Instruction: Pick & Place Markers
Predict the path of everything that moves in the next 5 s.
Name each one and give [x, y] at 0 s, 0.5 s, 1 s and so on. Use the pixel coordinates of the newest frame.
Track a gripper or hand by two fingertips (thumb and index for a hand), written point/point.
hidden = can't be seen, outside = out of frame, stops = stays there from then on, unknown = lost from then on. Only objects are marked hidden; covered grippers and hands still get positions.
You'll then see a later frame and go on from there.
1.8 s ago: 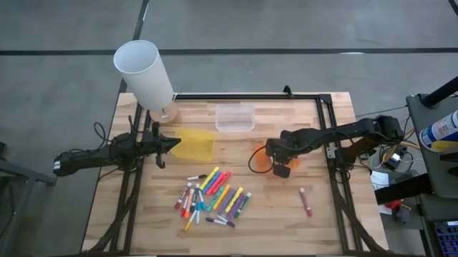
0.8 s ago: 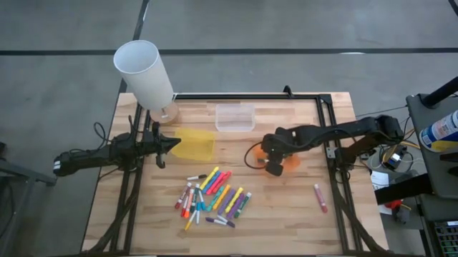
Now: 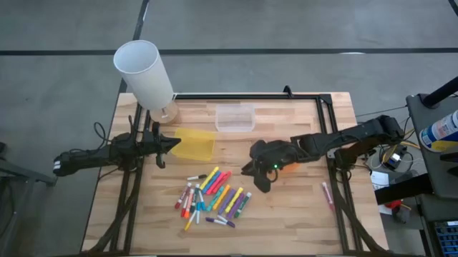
robot's left gripper: [180, 140]/[180, 140] [180, 140]/[180, 140] [180, 140]/[180, 140] [179, 142]/[179, 142] [178, 146]/[178, 146] [188, 147]/[188, 150] [200, 165]/[200, 170] [201, 174]/[202, 180] [198, 173]/[199, 179] stops
robot's right gripper: [242, 173]/[243, 171] [273, 187]/[274, 185] [283, 192]/[283, 190] [280, 191]/[281, 189] [275, 183]/[275, 182] [260, 187]/[260, 186] [266, 187]/[265, 185] [283, 169]/[282, 167] [286, 167]/[286, 165] stops

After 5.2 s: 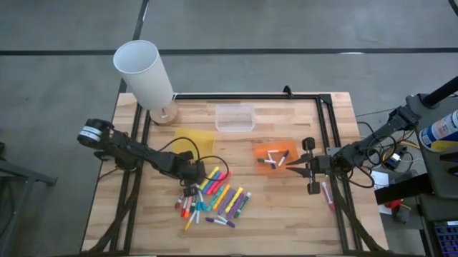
white marker with brown cap: hidden [206, 170] [231, 158] [246, 158] [262, 158] [269, 154] [270, 166] stops
robot's left gripper: [198, 176]/[199, 177] [205, 169]/[206, 171] [229, 155]/[230, 157] [251, 155]/[252, 156] [263, 158]/[263, 159] [267, 150]/[268, 153] [266, 149]/[267, 155] [242, 152]/[242, 158] [220, 166]/[221, 173] [201, 177]/[202, 183] [194, 179]/[195, 186]

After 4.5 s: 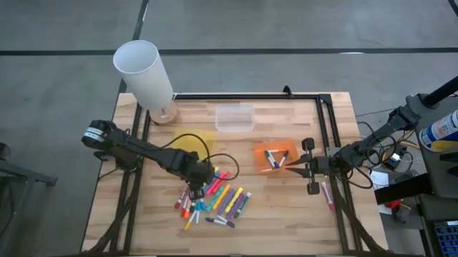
white marker with teal cap: [202, 200] [202, 200] [202, 200] [202, 200] [202, 200] [202, 200] hidden hidden hidden hidden [219, 186]
robot's left gripper: [201, 177]/[202, 183] [194, 179]/[195, 186] [198, 190]/[198, 197] [206, 194]/[204, 201] [205, 194]/[201, 200] [205, 196]/[202, 201] [205, 199]/[204, 201] [202, 196]/[202, 197] [207, 190]/[207, 191] [214, 186]/[214, 187] [218, 181]/[218, 182]

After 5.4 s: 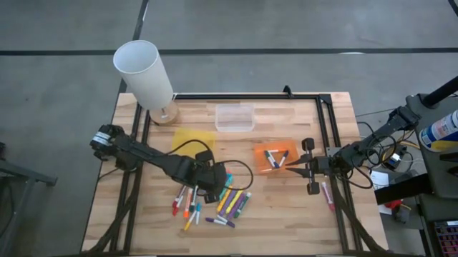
white marker with teal cap: [224, 179] [234, 174] [244, 165] [254, 155] [264, 145] [266, 143] [266, 143] [266, 144] [266, 148] [263, 157] [263, 157]
robot's left gripper: [219, 175]/[219, 176] [227, 172]/[227, 173] [257, 153]/[257, 154] [260, 145]/[260, 146] [263, 142]/[263, 143] [263, 141]/[263, 142] [263, 141]/[263, 142] [263, 141]/[263, 142] [263, 139]/[264, 143] [259, 141]/[260, 146] [252, 142]/[253, 147]

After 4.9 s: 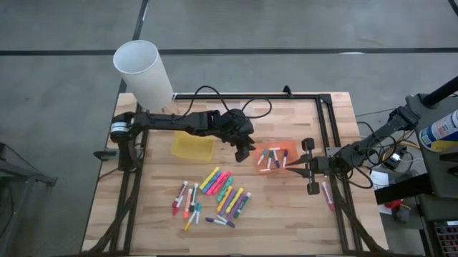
white marker with light blue cap: [198, 213] [198, 213] [198, 213] [199, 213] [204, 215] [205, 215] hidden hidden hidden hidden [245, 159]
robot's left gripper: [253, 141]/[254, 146] [246, 152]/[246, 158] [221, 181]/[221, 187] [198, 194]/[201, 199] [199, 200]/[202, 204] [209, 207]/[213, 211] [208, 207]/[212, 211] [207, 207]/[208, 208] [210, 197]/[211, 198] [230, 171]/[231, 172] [249, 148]/[249, 150]

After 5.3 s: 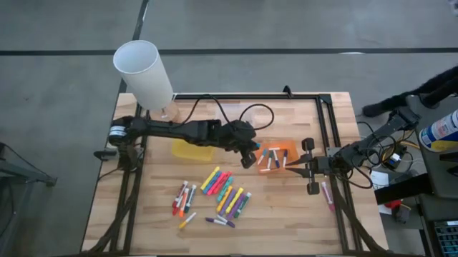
white marker with light blue cap: [254, 150] [266, 146] [270, 153] [274, 160] [278, 167] stops
white marker with purple cap: [215, 221] [215, 221] [215, 221] [215, 221] [215, 221] [215, 221] [216, 219] [218, 217] [225, 209] [253, 170] [266, 139]
white marker with violet cap: [226, 221] [226, 221] [226, 221] [226, 221] [226, 221] [226, 221] [227, 218] [228, 214] stops
hand on the left: outside [408, 13]/[405, 10] [356, 26]/[352, 25] [304, 40]/[299, 39] [252, 53]/[246, 54] [234, 57]/[229, 59] [229, 58]/[224, 60] stops
hand on the right: outside [419, 66]/[422, 72] [390, 67]/[394, 72] [362, 67]/[366, 71] [333, 67]/[338, 71] [307, 61]/[310, 65] [301, 59]/[304, 63] stops
robot's left gripper: [256, 143]/[256, 144] [269, 140]/[270, 141] [271, 141]/[273, 145] [256, 154]/[258, 159] [224, 191]/[225, 199] [216, 211]/[216, 219] [216, 214]/[216, 222] [217, 216]/[217, 221] [219, 212]/[219, 214] [253, 165]/[254, 167] [263, 142]/[264, 143]

